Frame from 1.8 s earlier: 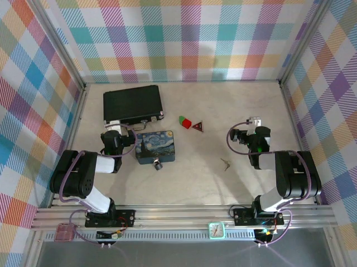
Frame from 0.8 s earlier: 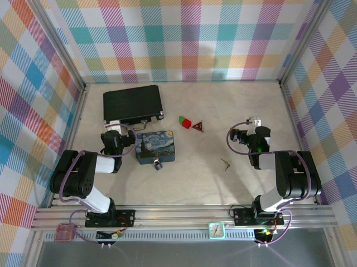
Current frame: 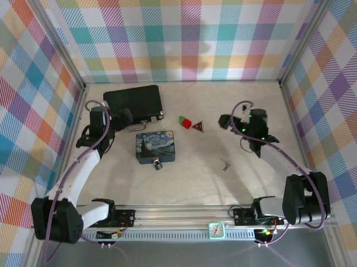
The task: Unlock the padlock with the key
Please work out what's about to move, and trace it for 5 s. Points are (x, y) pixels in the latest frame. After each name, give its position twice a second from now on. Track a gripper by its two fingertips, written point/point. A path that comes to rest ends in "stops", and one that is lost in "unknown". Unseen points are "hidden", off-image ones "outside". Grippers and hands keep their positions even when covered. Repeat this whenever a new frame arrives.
blue Starry Night tin box: (156, 147) (161, 145) (167, 143) (171, 141) stops
small metal padlock: (158, 165) (163, 163) (169, 161) (173, 159) stops
small keys on a ring: (226, 164) (226, 164) (226, 164) (226, 164) (225, 164) (225, 164) (222, 160) (210, 149) (204, 141) (204, 138) (203, 136)
robot's left gripper: (108, 123)/(126, 114) (127, 150)/(142, 142) (151, 156)/(165, 150) (147, 146)/(161, 137) (140, 146)/(153, 136) (154, 142)/(166, 133) (154, 139)/(165, 130) (160, 139)/(171, 131) (184, 137)/(193, 135) (196, 134)/(204, 137) (203, 133)/(204, 133)
robot's right gripper: (221, 118)/(236, 123) (206, 150)/(224, 151) (222, 156)/(235, 156) (223, 159)/(232, 161) (222, 161)/(231, 163) (224, 162)/(230, 163) (226, 161)/(228, 161) (212, 147)/(214, 147) (203, 140)/(204, 140) stops

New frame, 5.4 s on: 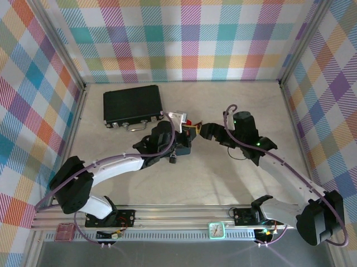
small keys on a ring: (199, 132) (197, 134) (196, 137) (196, 138) (195, 139) (194, 140) (195, 140) (199, 145) (205, 151) (208, 155) (207, 154)
robot's left gripper: (196, 128)/(196, 128) (194, 130)/(194, 130) (194, 132)/(194, 132) (194, 131)/(194, 131) (193, 132)/(193, 132) (193, 131)/(193, 131) (184, 126)/(195, 130) (158, 139)/(173, 139) (158, 159)/(172, 160) (166, 158)/(177, 159) (167, 158)/(176, 158)
robot's right gripper: (201, 130)/(214, 135) (201, 127)/(205, 126) (197, 133)/(199, 132) (197, 137)/(198, 135) (196, 135)/(196, 134) (194, 137)/(194, 137) (195, 137)/(195, 137) (206, 148)/(207, 148) (210, 152)/(210, 152) stops

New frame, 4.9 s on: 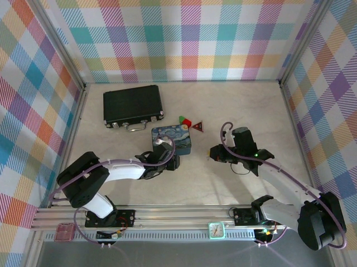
small keys on a ring: (208, 155) (207, 154) (205, 156) (200, 161) (191, 162) (182, 164) stops
robot's left gripper: (167, 158)/(176, 159) (170, 157)/(175, 157) (173, 156)/(176, 156) (174, 156)/(176, 155) (175, 154)/(176, 153) (173, 150)/(175, 149) (174, 150)/(175, 149) (175, 149)/(176, 148) (173, 150)/(174, 149) (172, 152)/(173, 151) (176, 154)/(177, 153)
robot's right gripper: (209, 154)/(209, 154) (208, 154)/(208, 154) (208, 155)/(208, 155) (200, 161)/(200, 161) (186, 166)/(186, 166) (183, 161)/(183, 161) (182, 160)/(182, 160) (181, 159)/(181, 160) (180, 157)/(180, 157) (176, 159)/(176, 160) (182, 160)/(182, 160)

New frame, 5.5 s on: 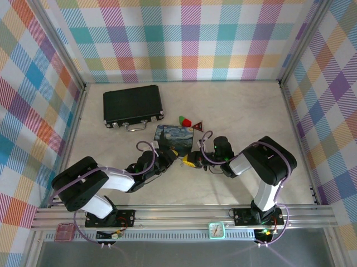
blue Starry Night tin box: (173, 141) (175, 140) (175, 141) (175, 141) (176, 140) (176, 139) (181, 138) (187, 138) (189, 140) (189, 142) (189, 143)
small metal padlock: (173, 153) (175, 154) (176, 154) (176, 153) (177, 152) (177, 150) (181, 145) (185, 141) (188, 144) (192, 159) (194, 160)
small keys on a ring: (182, 162) (183, 162) (183, 162) (183, 162) (184, 161) (184, 160) (188, 157) (189, 153) (190, 157) (192, 169) (193, 175)
robot's left gripper: (176, 155)/(177, 154) (178, 156)/(179, 155) (178, 156)/(179, 155) (178, 155)/(179, 154) (178, 155)/(179, 154) (181, 152)/(182, 151) (185, 149)/(186, 148) (189, 143)/(190, 142) (191, 146)/(191, 145) (193, 159)/(194, 158) (193, 166)/(197, 164)
robot's right gripper: (184, 159)/(184, 159) (185, 160)/(185, 161) (185, 160)/(185, 160) (184, 160)/(184, 160) (183, 161)/(183, 161) (185, 158)/(185, 159) (188, 154)/(188, 154) (189, 149)/(189, 149) (191, 151)/(191, 152) (195, 165)/(195, 165) (198, 170)/(198, 170)

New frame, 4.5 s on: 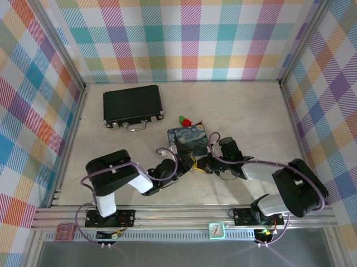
blue Starry Night tin box: (189, 142) (189, 143) (190, 143) (190, 143) (191, 142) (191, 142) (189, 143) (177, 145) (168, 147) stops
small metal padlock: (192, 159) (194, 160) (196, 160) (196, 160) (196, 159) (196, 159) (196, 159) hidden hidden (173, 164) (173, 164)
small keys on a ring: (192, 169) (193, 175) (195, 175) (197, 174) (198, 172) (198, 172) (198, 172) (198, 172) (198, 173) (199, 174) (201, 169)
robot's left gripper: (193, 160)/(194, 159) (193, 166)/(197, 164) (189, 165)/(195, 160) (183, 159)/(188, 154) (181, 159)/(186, 154) (170, 152)/(180, 149) (173, 167)/(183, 168) (165, 166)/(177, 165) (166, 160)/(178, 158) (155, 150)/(165, 144) (156, 151)/(167, 146)
robot's right gripper: (195, 166)/(195, 166) (198, 170)/(198, 170) (198, 170)/(198, 170) (202, 170)/(202, 170) (199, 168)/(205, 169) (206, 137)/(220, 139) (195, 139)/(204, 140) (182, 144)/(192, 145) (197, 171)/(207, 170) (199, 173)/(204, 172) (202, 165)/(202, 165)

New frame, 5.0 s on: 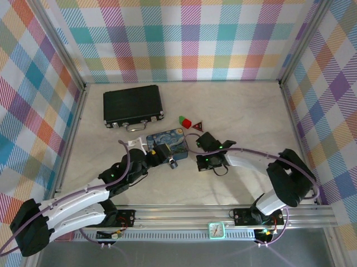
small keys on a ring: (201, 169) (203, 156) (207, 160) (211, 165) (213, 166) (214, 167) (212, 165) (206, 158) (205, 146) (205, 141) (204, 143)
robot's left gripper: (156, 151)/(167, 146) (171, 149)/(180, 145) (168, 147)/(178, 143) (164, 145)/(175, 141) (163, 145)/(174, 140) (162, 145)/(173, 140) (166, 145)/(176, 141) (182, 150)/(190, 148) (193, 146)/(199, 139) (200, 140)/(203, 133) (202, 140)/(205, 132)
robot's right gripper: (201, 165)/(202, 165) (204, 156)/(204, 156) (210, 164)/(217, 164) (213, 164)/(220, 164) (211, 164)/(220, 165) (214, 166)/(217, 167) (213, 164)/(213, 164) (208, 153)/(208, 153) (209, 142)/(209, 143) (209, 136)/(209, 136) (207, 137)/(207, 137)

